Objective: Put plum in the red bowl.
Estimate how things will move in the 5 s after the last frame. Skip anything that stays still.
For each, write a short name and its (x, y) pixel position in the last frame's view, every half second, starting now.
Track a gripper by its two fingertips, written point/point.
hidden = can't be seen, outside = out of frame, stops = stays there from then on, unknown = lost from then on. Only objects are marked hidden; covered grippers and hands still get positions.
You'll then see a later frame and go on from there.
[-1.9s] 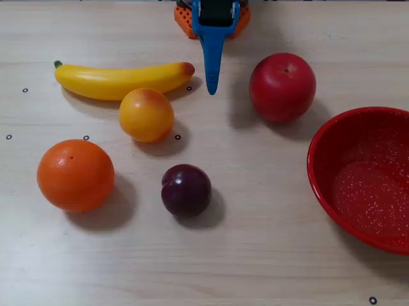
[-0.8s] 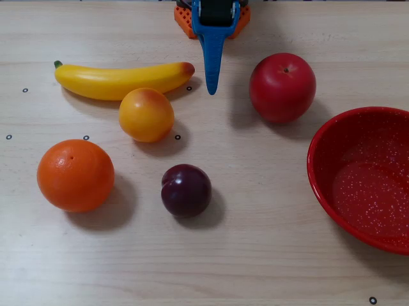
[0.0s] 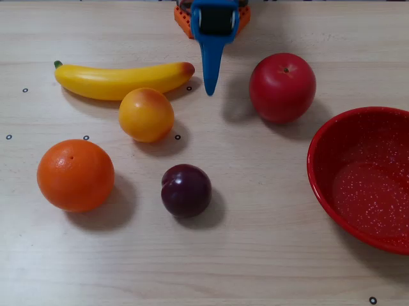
blue gripper: (210, 94)/(210, 92) (207, 68)/(206, 67) (199, 88)/(198, 87) (190, 108)/(190, 107) (190, 150)/(185, 133) (190, 188)/(180, 154) (190, 213)/(176, 163) (195, 223)/(175, 167) (200, 224)/(173, 167) stops

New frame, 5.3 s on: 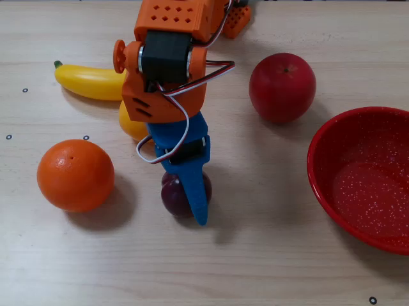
dark purple plum: (186, 191) (185, 188) (181, 180) (194, 161) (242, 125) (327, 97) (406, 106) (389, 163) (368, 176) (371, 183) (373, 189)
blue gripper: (202, 224)/(173, 167) (199, 218)/(173, 167) (197, 209)/(173, 166) (213, 189)/(183, 146) (273, 151)/(222, 108) (353, 119)/(296, 88) (408, 126)/(373, 114) (408, 178)/(357, 157) (400, 191)/(340, 166) (407, 188)/(343, 169) (408, 150)/(362, 145)

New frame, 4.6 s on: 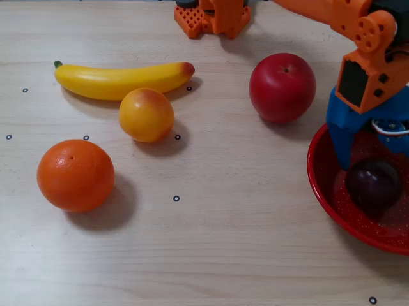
blue gripper: (408, 187)/(345, 169) (408, 140)/(367, 139) (338, 109)/(325, 109) (271, 83)/(266, 83) (239, 62)/(236, 62) (221, 61)/(219, 60) (211, 83)/(210, 81) (210, 93)/(209, 91) stops

